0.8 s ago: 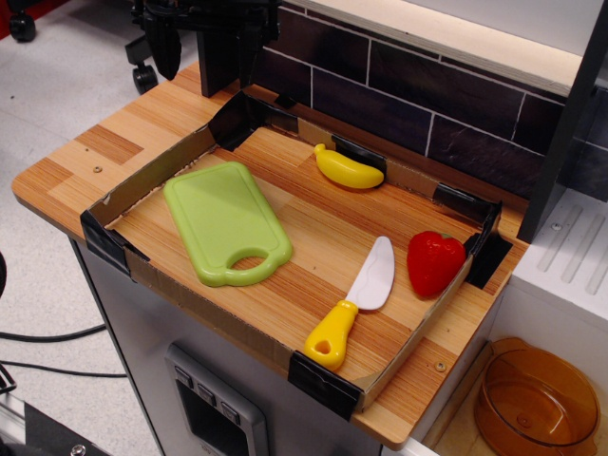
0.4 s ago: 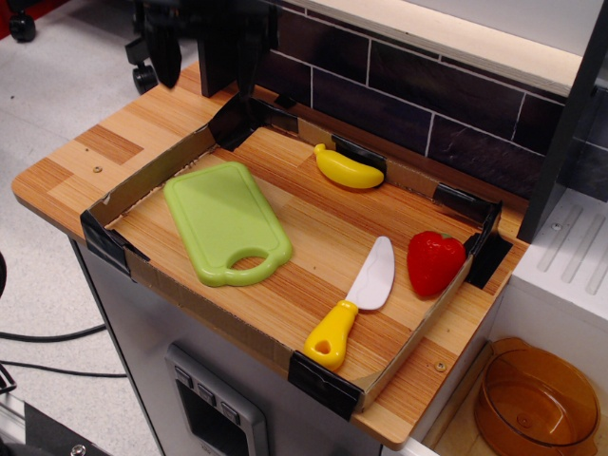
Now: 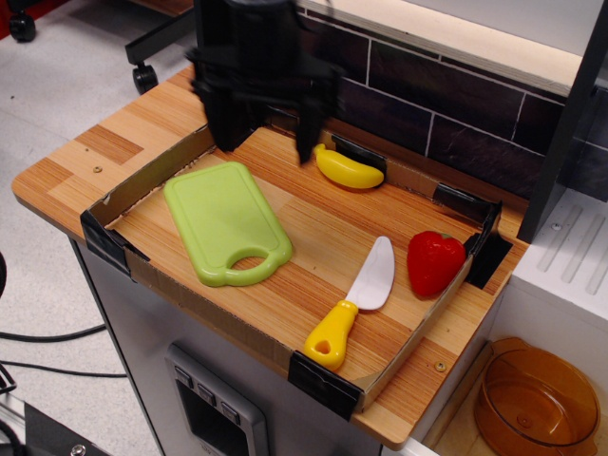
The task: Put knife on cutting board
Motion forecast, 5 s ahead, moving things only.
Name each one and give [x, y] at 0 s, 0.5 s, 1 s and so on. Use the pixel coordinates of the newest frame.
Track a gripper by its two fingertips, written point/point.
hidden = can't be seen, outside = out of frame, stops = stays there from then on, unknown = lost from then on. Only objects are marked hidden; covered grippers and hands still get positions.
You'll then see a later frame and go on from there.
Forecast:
toy knife with yellow handle: [352, 303] [352, 303] [352, 303] [352, 303] [352, 303] [335, 288] [305, 263] [260, 209] [219, 165] [216, 174] [223, 189]
black robot gripper: [227, 150]/[304, 163] [240, 225]/[319, 242] [259, 290]/[337, 314] [273, 324]/[348, 357] [282, 340]/[351, 373] [275, 330]/[334, 356] [255, 309]/[305, 328] [223, 259]/[274, 264] [194, 216]/[246, 209] [193, 221]/[241, 215] [199, 233]/[246, 230]

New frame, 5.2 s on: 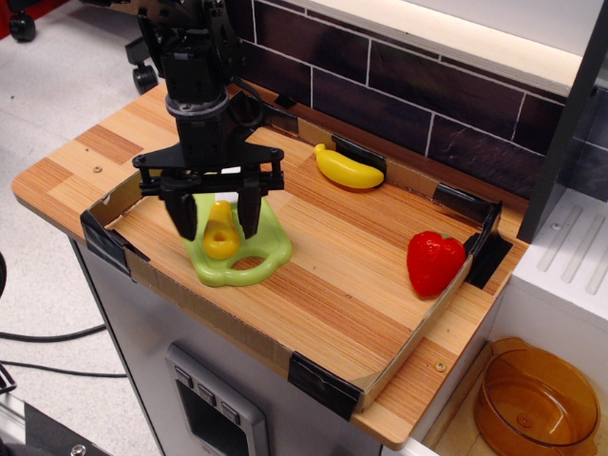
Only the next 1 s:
black robot gripper: [188, 238]/[249, 237] [176, 196]/[254, 191] [205, 91]/[290, 85]

